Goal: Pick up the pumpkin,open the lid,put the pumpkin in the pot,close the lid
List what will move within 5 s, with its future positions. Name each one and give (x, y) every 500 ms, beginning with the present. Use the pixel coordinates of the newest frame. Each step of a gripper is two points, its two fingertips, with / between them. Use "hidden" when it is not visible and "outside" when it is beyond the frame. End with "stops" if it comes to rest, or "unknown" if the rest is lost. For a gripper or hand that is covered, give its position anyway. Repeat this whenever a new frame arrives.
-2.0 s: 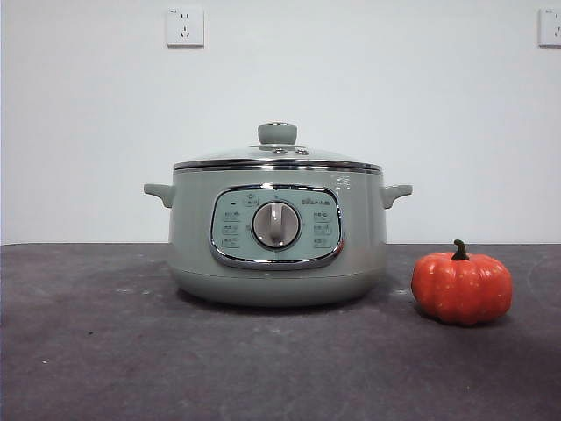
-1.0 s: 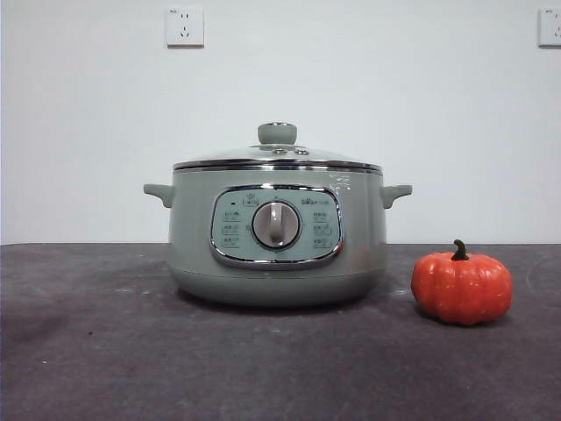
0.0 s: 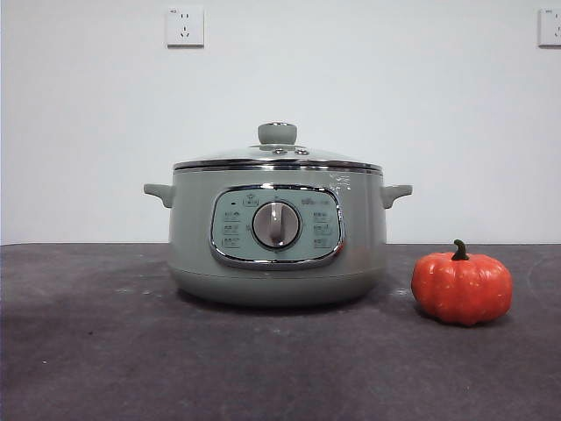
orange pumpkin: (462, 286) (462, 286) (462, 286) (462, 286) (469, 251) (491, 143) (514, 38) (519, 4) stops
glass pot lid with green knob: (277, 151) (277, 151) (277, 151) (277, 151) (277, 151) (277, 151) (277, 151) (277, 151) (277, 151) (277, 151) (271, 132)
left gripper: outside outside outside outside outside outside (198, 54)/(246, 14) (248, 110)/(298, 88) (256, 141)/(307, 130) (260, 144)/(304, 139) (256, 117)/(294, 115)
right gripper: outside outside (457, 144)/(533, 174) (423, 255)/(501, 260) (429, 246)/(511, 242) (453, 136)/(534, 135) outside outside outside outside outside

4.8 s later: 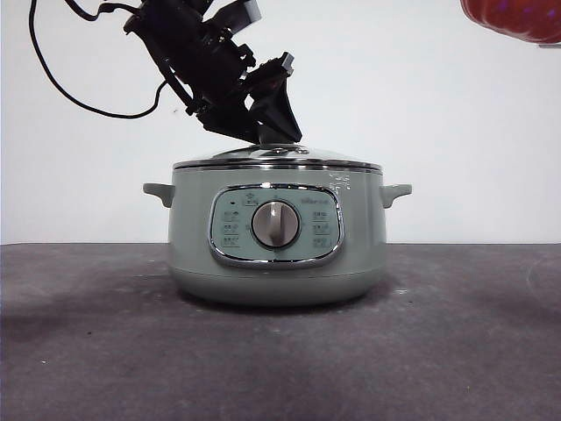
orange pumpkin: (519, 4) (512, 2) (410, 26) (293, 136) hidden hidden hidden hidden hidden hidden hidden
glass pot lid with green knob: (277, 151) (264, 109) hidden hidden hidden hidden hidden (236, 62) (266, 114) (272, 144) (277, 149)
left gripper: (262, 142)/(300, 139) (248, 87)/(287, 85) outside outside outside outside outside (218, 36)/(261, 30) (250, 96)/(290, 93) (257, 130)/(295, 128) (262, 139)/(300, 137)
right gripper: outside outside (353, 9)/(419, 39) (265, 127)/(325, 139) (250, 206)/(314, 210) (262, 133)/(327, 139) outside outside outside outside outside

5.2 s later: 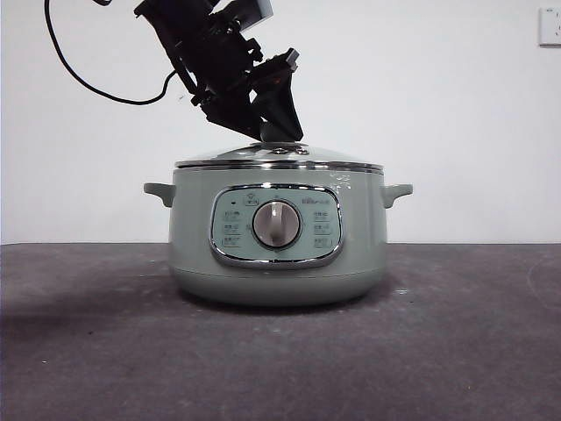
left gripper: (264, 140)/(302, 138) (253, 123)/(296, 117) (224, 46)/(276, 18) outside outside outside outside outside outside outside outside

